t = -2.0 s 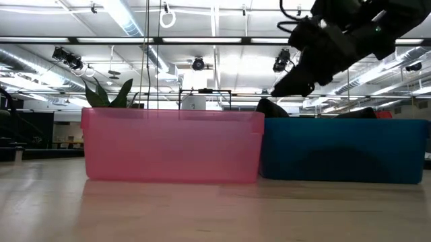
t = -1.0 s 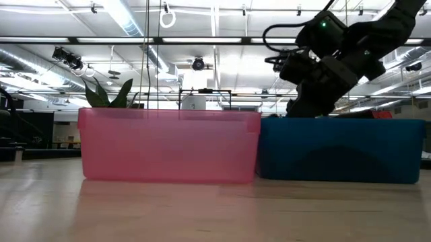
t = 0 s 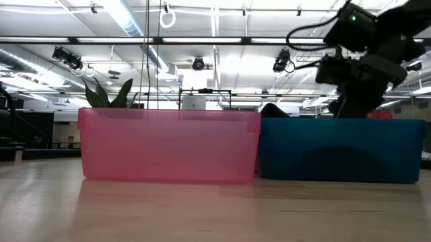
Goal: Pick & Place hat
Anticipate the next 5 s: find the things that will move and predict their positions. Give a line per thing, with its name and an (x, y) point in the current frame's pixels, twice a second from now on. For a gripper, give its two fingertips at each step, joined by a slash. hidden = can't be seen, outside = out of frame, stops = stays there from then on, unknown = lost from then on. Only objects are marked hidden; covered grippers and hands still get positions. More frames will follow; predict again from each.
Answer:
robot's left gripper: outside (150, 12)/(153, 15) (149, 36)/(152, 40) (160, 61)/(162, 62) (160, 77)/(159, 78) (159, 97)/(153, 101) (163, 122)/(156, 126) (167, 119)/(159, 124) (168, 135)/(160, 139) (169, 137)/(160, 140) (162, 139)/(158, 140)
robot's right gripper: (336, 134)/(331, 139) (331, 127)/(325, 135) (323, 117)/(318, 127) (320, 117)/(316, 126) (315, 119)/(312, 127) (314, 119)/(311, 127) (317, 107)/(312, 118) (311, 73)/(306, 85) stops

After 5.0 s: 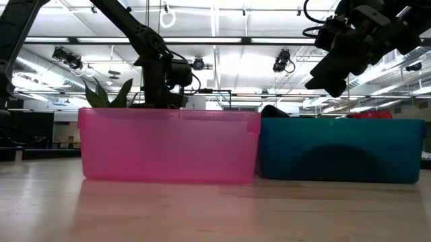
dark olive cap: hidden hidden (177, 87) (175, 58) (173, 50) (173, 65) (174, 63) (178, 59) (180, 56) (205, 57) (229, 57)
robot's left gripper: (162, 139)/(158, 140) (155, 132)/(155, 132) (175, 71)/(175, 71) (176, 35)/(176, 35) (169, 27)/(169, 27) (171, 38)/(171, 38) (171, 34)/(171, 34) (176, 31)/(176, 31) (182, 26)/(182, 26) (181, 26)/(181, 26) (181, 23)/(178, 24)
robot's right gripper: (311, 75)/(307, 87) (308, 78)/(305, 89) (303, 78)/(301, 89) (301, 11)/(291, 26) outside outside (189, 21)/(193, 32) (189, 18)/(192, 32) (181, 29)/(185, 43) (185, 39)/(186, 40) (201, 53)/(201, 53)

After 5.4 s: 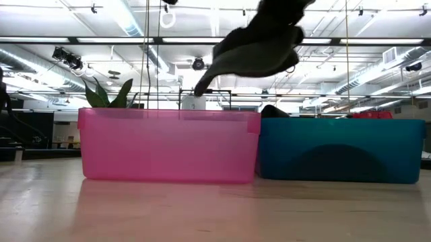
pink translucent bin: (169, 145) (169, 145) (169, 145) (167, 145) (160, 145) (153, 145) stops
teal translucent bin: (341, 150) (341, 150) (341, 150) (341, 150) (329, 150) (323, 150) stops
black cap: (325, 145) (325, 145) (325, 145) (325, 146) (315, 150) (310, 152) stops
dark olive cap: (249, 58) (317, 79) (315, 94) (316, 108) (303, 125) (297, 133) (295, 134) (295, 125) (294, 121) (294, 130) (294, 130)
robot's right gripper: (242, 43)/(242, 43) (326, 57)/(325, 57) (323, 81)/(322, 81) (326, 96)/(325, 96) (319, 122)/(318, 122) (320, 143)/(320, 143) (316, 138)/(313, 140) (317, 117)/(306, 127) (284, 82)/(275, 90) (269, 117)/(264, 120) (273, 133)/(268, 136)

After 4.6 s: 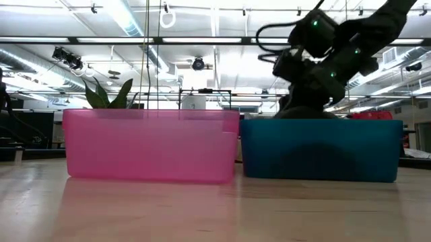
dark olive cap: (294, 132) (294, 129) (294, 128) (293, 127) (293, 125) (293, 120) stops
robot's right gripper: (275, 134)/(271, 136) (273, 124)/(268, 128) (296, 94)/(291, 102) (314, 118)/(310, 124) (311, 132)/(306, 137) (303, 100)/(298, 109) (303, 80)/(298, 91) (295, 43)/(289, 55) (283, 29)/(279, 40) (279, 34)/(277, 44) (281, 55)/(282, 63)

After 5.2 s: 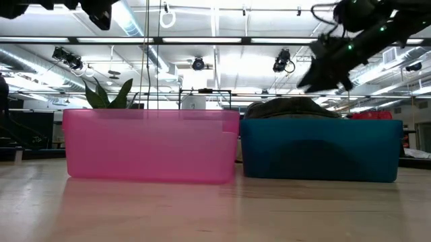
tan cap with orange lining: hidden hidden hidden hidden (290, 95) (262, 64) (223, 56) (185, 55) (185, 136) (168, 156) (168, 156)
robot's right gripper: (295, 85)/(301, 91) (328, 121)/(339, 123) (335, 144)/(347, 144) (341, 151)/(342, 151) (308, 105)/(308, 105) (276, 54)/(276, 54) (240, 39)/(240, 39) (210, 43)/(210, 43) (209, 44)/(207, 47) (209, 53)/(208, 55) (217, 79)/(226, 79)

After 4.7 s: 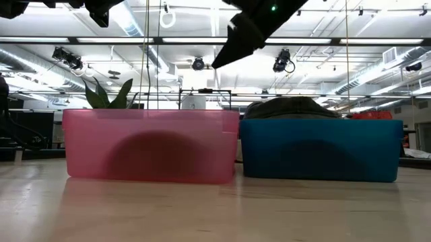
pink translucent bin: (151, 145) (151, 145) (151, 145) (151, 145) (151, 145) (151, 145) (151, 145) (153, 145) (157, 146) stops
light brown cap: (220, 148) (220, 148) (220, 148) (220, 148) (216, 123) (193, 73) (171, 113) (166, 154) (168, 153) stops
robot's right gripper: (213, 67)/(218, 64) (216, 84)/(226, 87) (216, 133)/(228, 137) (222, 149)/(231, 151) (227, 122)/(227, 122) (224, 72)/(224, 72) (206, 82)/(206, 82) (218, 163)/(218, 163) (220, 92)/(210, 93) (202, 5)/(202, 27) outside

